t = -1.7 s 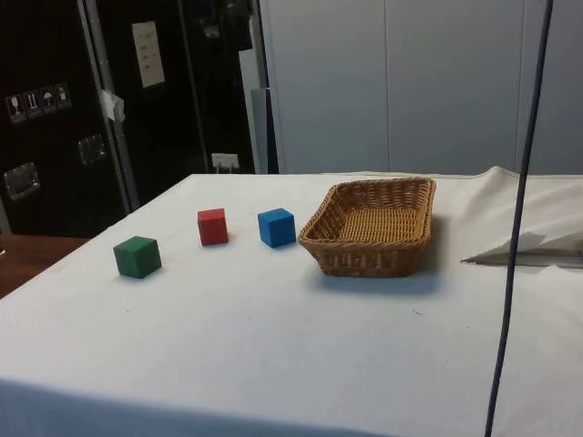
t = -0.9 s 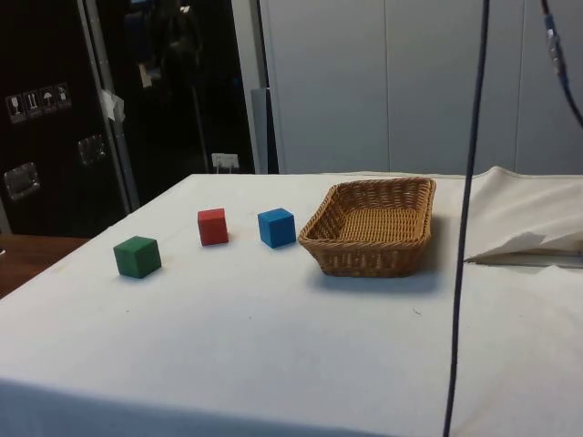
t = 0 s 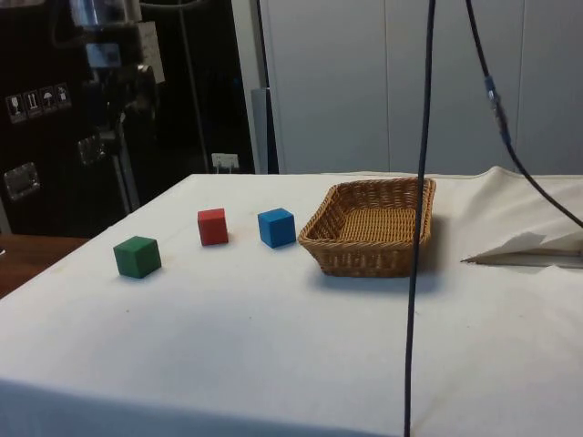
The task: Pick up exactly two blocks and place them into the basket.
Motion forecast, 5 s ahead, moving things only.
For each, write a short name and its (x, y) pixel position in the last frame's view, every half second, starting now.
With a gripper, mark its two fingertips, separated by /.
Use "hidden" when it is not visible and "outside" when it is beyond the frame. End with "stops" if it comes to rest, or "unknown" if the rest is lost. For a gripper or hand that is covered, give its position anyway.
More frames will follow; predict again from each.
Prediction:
green cube: (138, 257) (138, 257) (138, 257) (138, 257) (136, 257) (135, 258) (135, 258) (135, 258) (133, 259) (140, 231) (148, 204)
black robot gripper: (111, 153)/(149, 137) (108, 183)/(146, 165) (105, 213)/(143, 194) (107, 239)/(143, 218) (105, 259)/(142, 236) (100, 252)/(137, 231) (106, 256)/(138, 233) (116, 268)/(141, 243) (119, 269)/(138, 249) (128, 240)/(146, 222) (137, 211)/(153, 195)

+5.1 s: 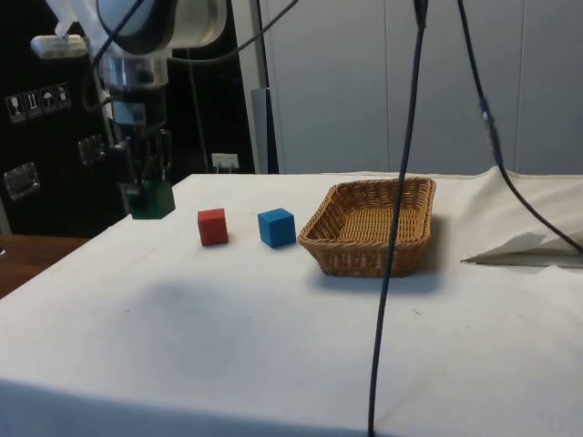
green cube: (149, 198) (173, 193) (197, 188) (221, 182) (255, 176) (289, 171) (323, 165) (355, 193) (372, 216) (371, 230) (371, 230)
black robot gripper: (138, 206)/(155, 189) (164, 200)/(179, 184) (189, 195)/(202, 179) (215, 189)/(226, 174) (249, 183)/(258, 168) (282, 177)/(290, 162) (316, 170)/(322, 156) (350, 200)/(353, 184) (367, 225)/(369, 207) (365, 232)/(370, 202) (358, 210)/(365, 188)

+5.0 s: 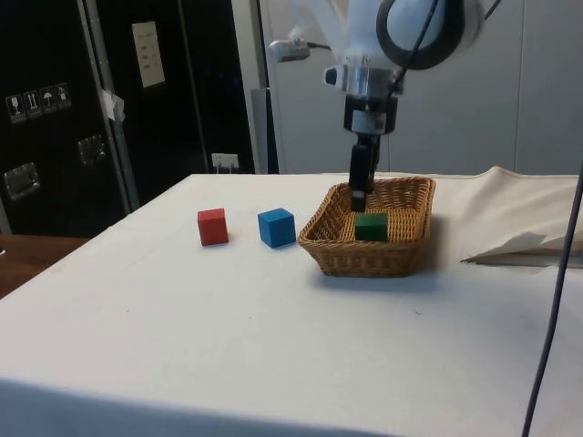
black robot gripper: (358, 210)/(365, 188) (329, 202)/(339, 181) (300, 193)/(312, 174) (280, 200)/(294, 180) (269, 215)/(283, 194) (268, 219)/(283, 204) (269, 213)/(283, 194) (262, 219)/(277, 202) (262, 229)/(277, 210) (265, 239)/(278, 219) (264, 232)/(275, 215)

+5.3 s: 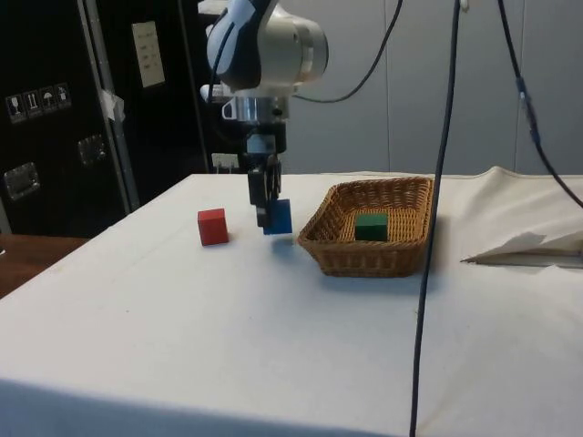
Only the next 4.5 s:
blue cube: (277, 217) (294, 207) (315, 177) (339, 155) (363, 162) (370, 182) (368, 204) stops
black robot gripper: (263, 226)/(273, 210) (281, 198)/(288, 185) (304, 166)/(309, 157) (330, 142)/(332, 135) (353, 151)/(355, 143) (364, 169)/(366, 158) (368, 187)/(369, 173) (363, 184)/(364, 168) (344, 168)/(347, 152) (330, 157)/(334, 142)

